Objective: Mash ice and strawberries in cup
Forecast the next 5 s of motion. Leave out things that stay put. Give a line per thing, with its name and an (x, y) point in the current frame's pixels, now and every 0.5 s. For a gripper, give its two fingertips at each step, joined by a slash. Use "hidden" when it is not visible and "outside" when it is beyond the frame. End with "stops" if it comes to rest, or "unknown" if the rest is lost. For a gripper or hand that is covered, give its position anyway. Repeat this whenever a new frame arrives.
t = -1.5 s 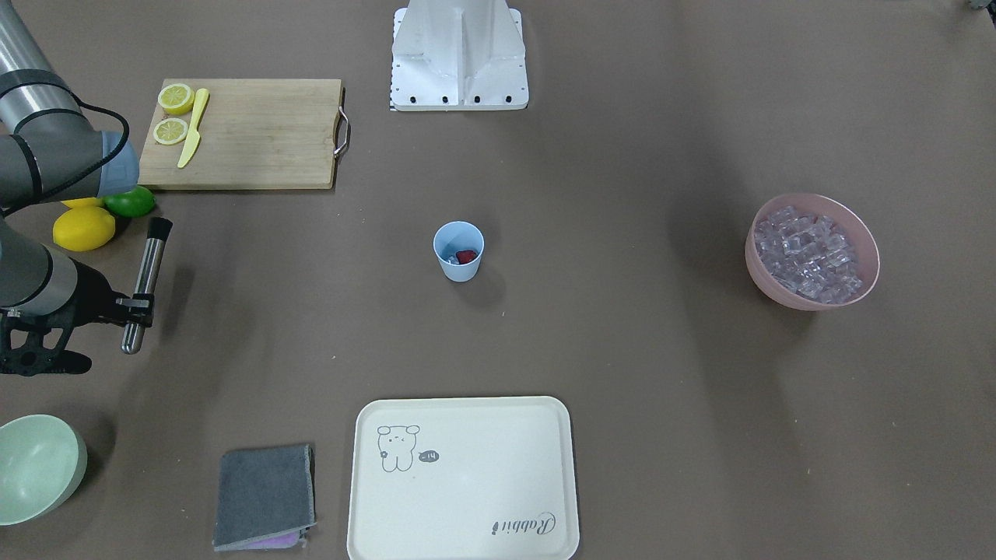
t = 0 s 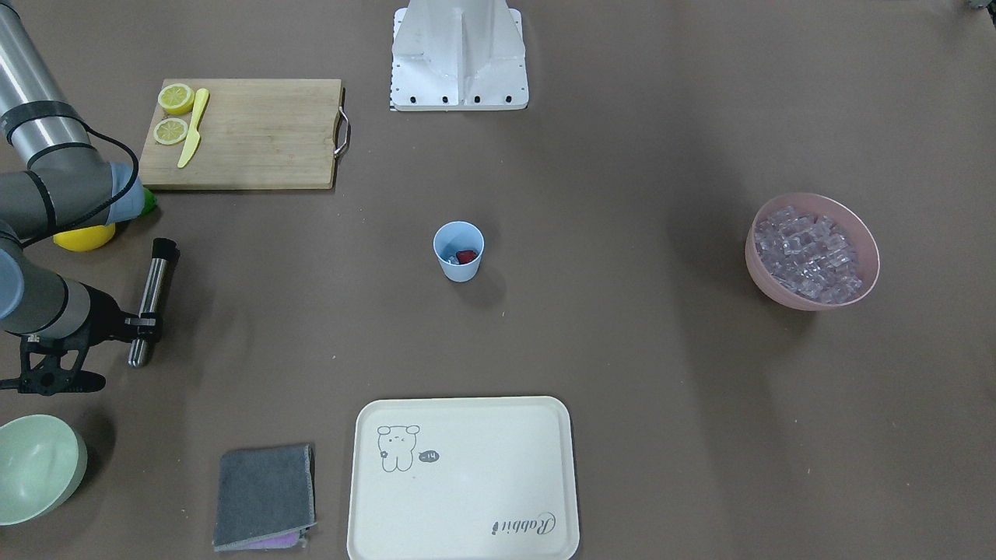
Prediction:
robot's right gripper: (157, 335)/(136, 335) (172, 335)/(114, 337) (162, 342)/(101, 344) (97, 355)/(33, 357) outside outside outside outside stops

